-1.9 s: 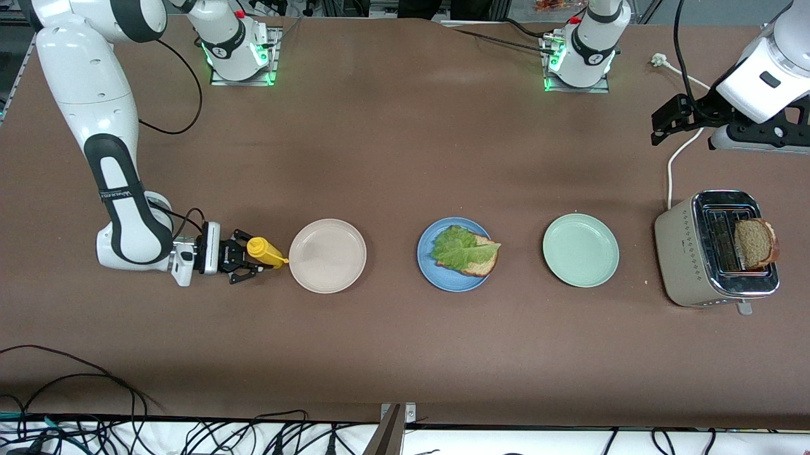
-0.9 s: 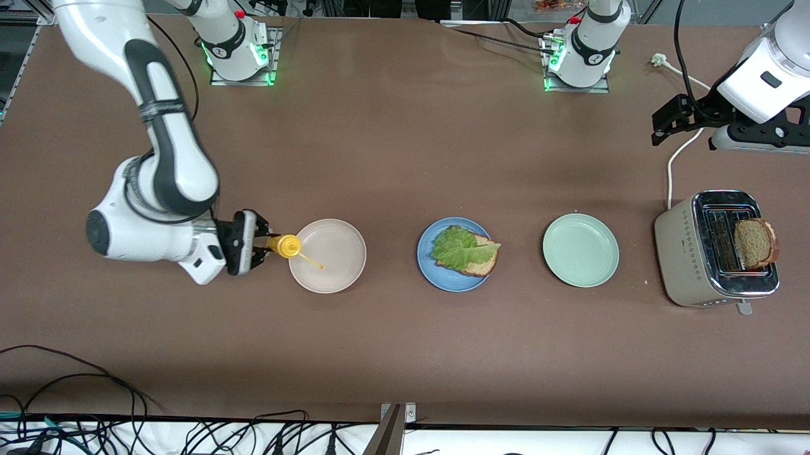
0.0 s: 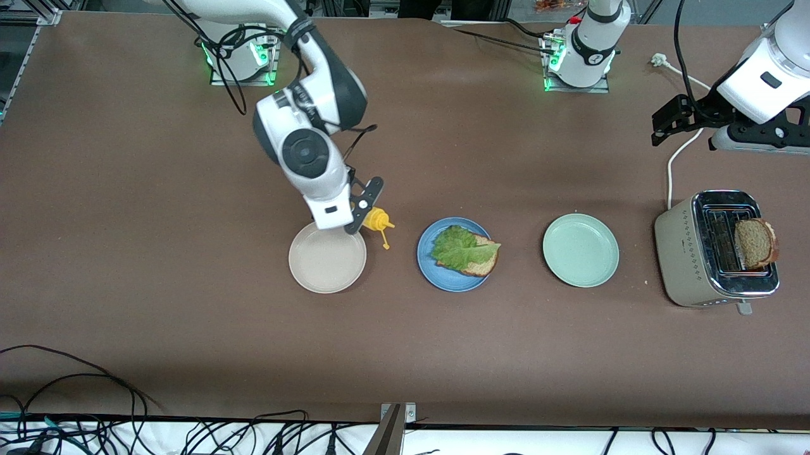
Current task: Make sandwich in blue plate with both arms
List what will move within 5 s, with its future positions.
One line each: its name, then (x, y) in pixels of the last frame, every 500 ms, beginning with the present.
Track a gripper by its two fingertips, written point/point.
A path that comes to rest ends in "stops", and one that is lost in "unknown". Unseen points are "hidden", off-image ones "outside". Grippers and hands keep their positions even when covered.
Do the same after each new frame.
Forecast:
yellow mustard bottle: (375, 219) (380, 207) (384, 202) (386, 209) (384, 218) (378, 231) (375, 236) (360, 238) (342, 241) (323, 243) (296, 247)
robot's right gripper: (335, 208)/(341, 198) (356, 196)/(362, 187) (355, 196)/(359, 187) (358, 206)/(361, 198) (354, 215)/(358, 207) (350, 226)/(353, 218) (345, 233)/(348, 225) (342, 236)/(347, 226) (310, 237)/(316, 226) (293, 241)/(297, 229) (270, 246)/(271, 233)

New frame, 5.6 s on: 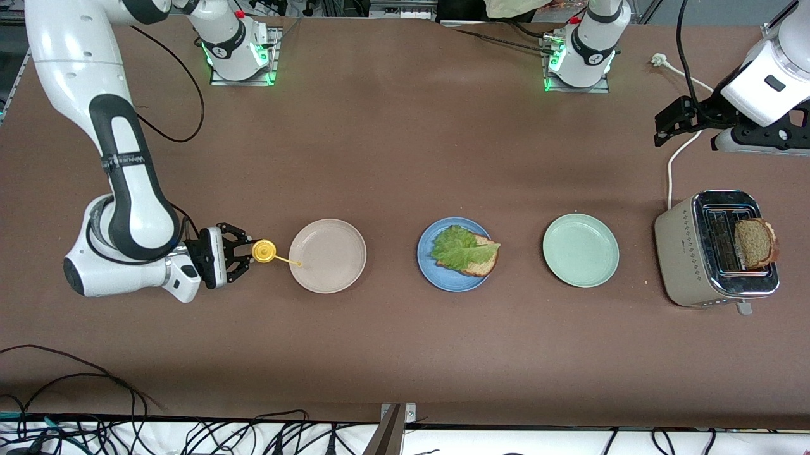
toasted bread slice: (756, 243) (756, 243) (756, 243) (756, 243) (756, 243) (756, 243) (756, 243) (756, 243) (756, 243) (754, 243) (725, 240)
robot's left gripper: (658, 141)/(710, 145) (658, 141)/(710, 145) (658, 141)/(710, 145) (658, 141)/(710, 145) (658, 141)/(709, 145) (671, 150)/(722, 152) (721, 170)/(766, 174) (754, 212)/(796, 217) (749, 229)/(786, 235) (752, 236)/(761, 238) (757, 238)/(763, 239)
robot's right gripper: (260, 253)/(259, 241) (271, 255)/(269, 244) (271, 255)/(269, 245) (267, 258)/(265, 246) (254, 274)/(248, 241) (196, 279)/(192, 244) (149, 268)/(159, 230) (139, 239)/(165, 206) (141, 223)/(179, 200) (139, 219)/(179, 200) (141, 216)/(184, 201)

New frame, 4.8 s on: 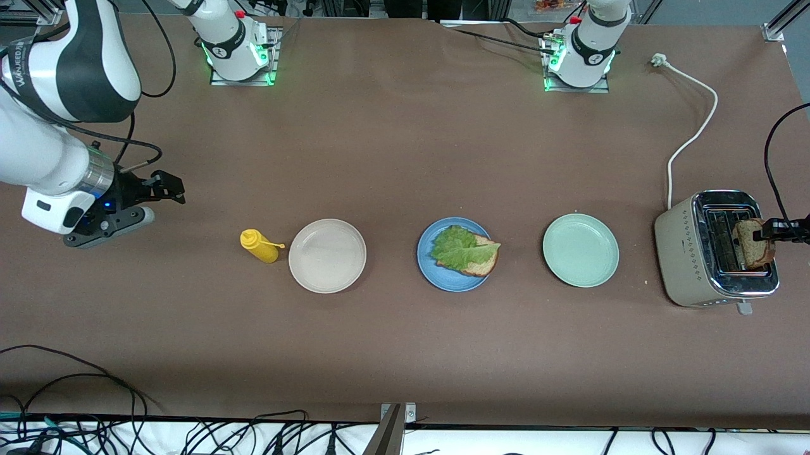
toasted bread slice: (753, 243) (695, 237) (638, 231) (580, 225) (511, 227) (468, 234) (457, 240) stops
robot's left gripper: (755, 237)/(760, 238) (773, 235)/(777, 236) (731, 221)/(736, 223) (599, 212)/(602, 214) (523, 215)/(525, 218) (485, 227)/(486, 229) (474, 235)/(476, 236) (480, 238)/(489, 246) (502, 247)/(522, 266) (546, 250)/(573, 275) (587, 229)/(623, 254)
robot's right gripper: (137, 217)/(180, 200) (142, 215)/(186, 200) (144, 215)/(187, 200) (144, 215)/(187, 200) (143, 215)/(187, 199) (140, 214)/(184, 199) (121, 217)/(168, 203) (100, 216)/(150, 208) (105, 210)/(153, 207) (106, 204)/(151, 201) (94, 204)/(141, 202)

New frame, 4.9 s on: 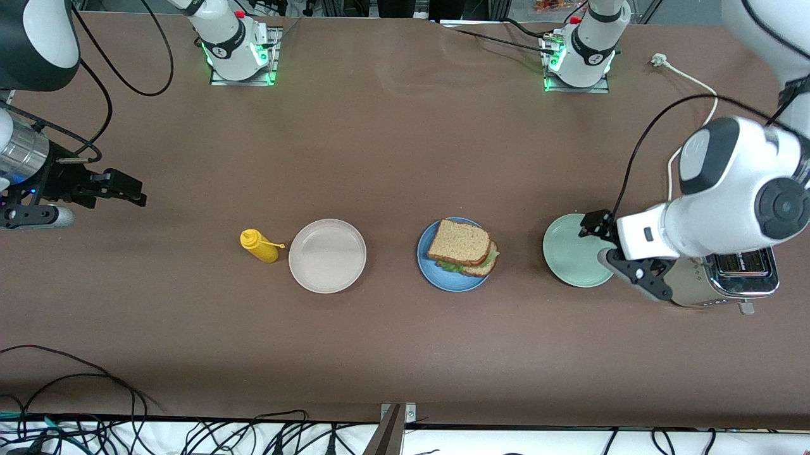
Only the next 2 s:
robot's left gripper: (582, 233)/(617, 258) (614, 192)/(660, 214) (647, 171)/(697, 189) (646, 165)/(696, 176) (643, 160)/(693, 171)

